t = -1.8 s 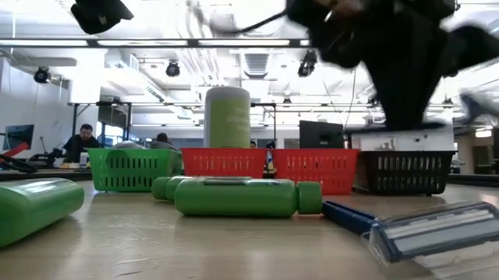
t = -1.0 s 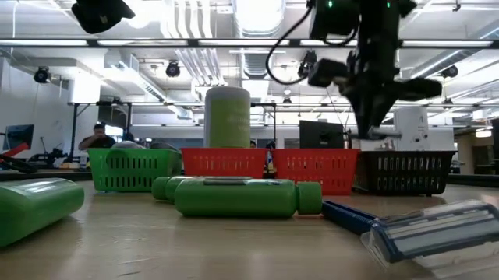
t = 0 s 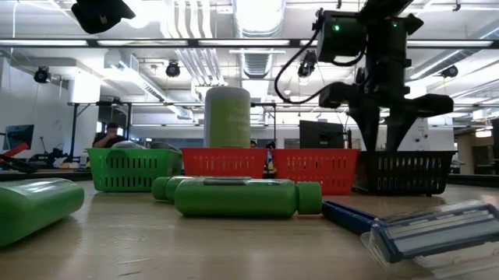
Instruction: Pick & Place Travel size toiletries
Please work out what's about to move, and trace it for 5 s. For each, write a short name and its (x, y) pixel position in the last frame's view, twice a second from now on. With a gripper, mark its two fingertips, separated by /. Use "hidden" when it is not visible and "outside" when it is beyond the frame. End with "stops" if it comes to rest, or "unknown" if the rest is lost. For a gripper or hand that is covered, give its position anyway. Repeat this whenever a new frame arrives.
blue disposable razor: (417, 232) (417, 232) (417, 232) (417, 232) (418, 231) (429, 220) (421, 179) (404, 108) (394, 137) hidden hidden
robot's right gripper: (372, 158)/(386, 159) (334, 101)/(362, 109) (330, 102)/(370, 115) (310, 181)/(397, 195) (326, 232)/(396, 233) (377, 250)/(394, 248) (379, 137)/(379, 137) (398, 98)/(398, 98) (377, 146)/(378, 146) (380, 158)/(390, 159) (327, 109)/(353, 117)

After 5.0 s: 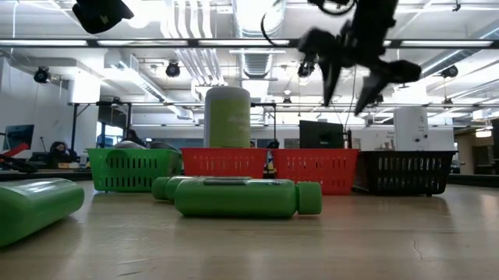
small green bottle: (247, 198) (247, 198) (247, 198) (247, 198) (247, 198) (247, 198) (247, 198) (252, 180) (253, 188) (254, 196) (254, 196)
robot's left gripper: (131, 16)/outside (129, 16)/outside (130, 13)/outside (128, 11)/outside (128, 12)/outside (127, 14)/outside (127, 14)/outside (127, 14)/outside (112, 46)/(104, 21) (119, 37)/(110, 11) (118, 39)/(109, 12)
robot's right gripper: (327, 109)/(353, 117) (292, 83)/(316, 100) (263, 93)/(286, 110) (274, 91)/(296, 114) (285, 165)/(289, 174) (267, 213)/(272, 207) (246, 220)/(257, 217) (254, 190)/(259, 192) (252, 190)/(257, 192) (250, 190)/(256, 191) (254, 199)/(260, 199)

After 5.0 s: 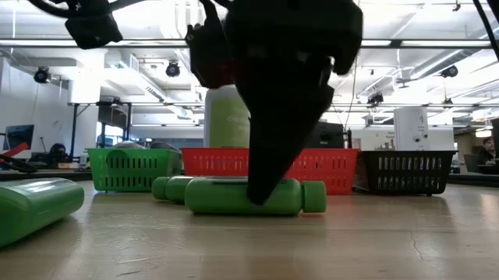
small green bottle: (254, 196) (257, 194) (292, 93) (315, 117) (324, 144) hidden hidden hidden hidden hidden hidden
dark toiletry tube: hidden hidden hidden hidden hidden hidden hidden hidden hidden (8, 168) (125, 43)
robot's left gripper: (118, 39)/(109, 12) (118, 38)/(109, 12) (118, 39)/(109, 12) (119, 38)/(108, 12) (118, 38)/(107, 12) (41, 82)/(30, 63) outside outside outside outside (121, 51)/(124, 45)
robot's right gripper: (254, 199)/(260, 199) (265, 205)/(267, 203) (309, 90)/(316, 98) (299, 121)/(313, 127) (301, 140)/(327, 147) (290, 116)/(326, 126) (288, 100)/(321, 113) (312, 101)/(337, 108) (317, 90)/(338, 98) (322, 84)/(341, 92) (325, 77)/(342, 85)

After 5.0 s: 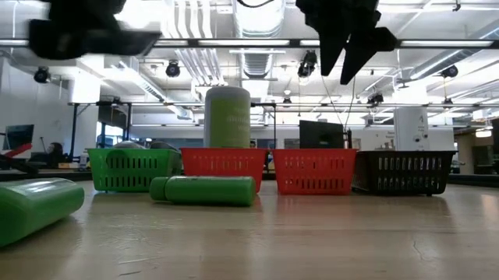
small green bottle: (33, 208) (33, 208) (33, 208) (33, 208) (33, 208) (33, 208) (33, 208) (33, 208) (39, 208) (45, 206) (47, 205)
dark toiletry tube: (125, 43) (207, 90) hidden hidden hidden hidden hidden hidden hidden hidden hidden
dark toiletry tube: hidden hidden hidden hidden hidden hidden hidden hidden hidden (189, 61) (211, 87)
robot's left gripper: (121, 51)/(124, 45) (206, 93)/(210, 88) (219, 136)/(229, 127) (188, 110)/(207, 90) (7, 98)/(20, 62) outside outside outside outside (72, 80)/(85, 63) (214, 91)/(226, 79)
robot's right gripper: (325, 77)/(342, 85) (333, 58)/(353, 67) (338, 60)/(358, 68) (340, 61)/(358, 68) (339, 60)/(359, 68) (340, 60)/(357, 68) (342, 62)/(356, 68) (341, 61)/(357, 68) (341, 62)/(356, 68) (344, 63)/(360, 69) (360, 54)/(381, 62)

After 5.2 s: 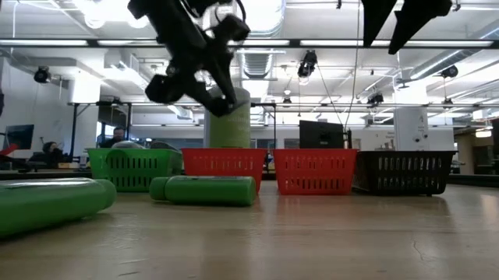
small green bottle: (47, 205) (47, 205) (47, 205) (47, 205) (47, 205) (51, 205) (57, 205) (69, 192) (117, 128) (227, 29) (264, 28)
robot's left gripper: (217, 110)/(229, 101) (210, 148)/(226, 139) (197, 100)/(222, 75) (71, 91)/(101, 57) (19, 169)/(80, 135) outside/(79, 167) outside outside/(7, 214) (90, 120)/(100, 102) (201, 53)/(206, 44) (244, 50)/(256, 36)
robot's right gripper: (367, 47)/(389, 55) (372, 53)/(397, 59) (375, 56)/(398, 62) (373, 56)/(394, 61) (375, 56)/(393, 62) (377, 59)/(394, 63) (380, 64)/(399, 68) (384, 65)/(400, 69) (389, 48)/(401, 57) outside outside/(313, 18)

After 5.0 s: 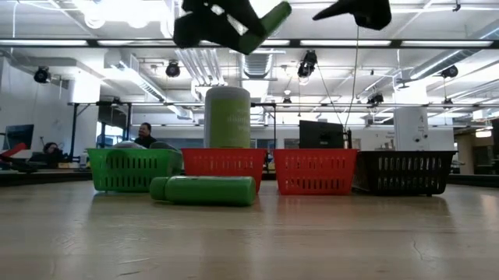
small green bottle: (264, 28) (281, 10) (285, 5) (285, 5) (286, 10) (295, 32) (311, 114) (307, 170) hidden hidden hidden
robot's left gripper: (244, 50)/(256, 36) (265, 34)/(278, 15) (271, 27)/(283, 7) (272, 28)/(284, 8) (270, 32)/(281, 13) (263, 41)/(282, 8) (201, 59)/(218, 36) (163, 81)/(175, 54) (184, 118)/(160, 113) (196, 167)/(162, 172) (202, 186)/(176, 194)
robot's right gripper: outside/(313, 18) outside/(300, 23) outside/(295, 30) (268, 1)/(287, 32) (272, 8)/(283, 26) (282, 25)/(287, 33) (296, 102)/(304, 108) (282, 128)/(301, 139) (315, 77)/(341, 92) (324, 81)/(354, 96) (325, 82)/(353, 97)

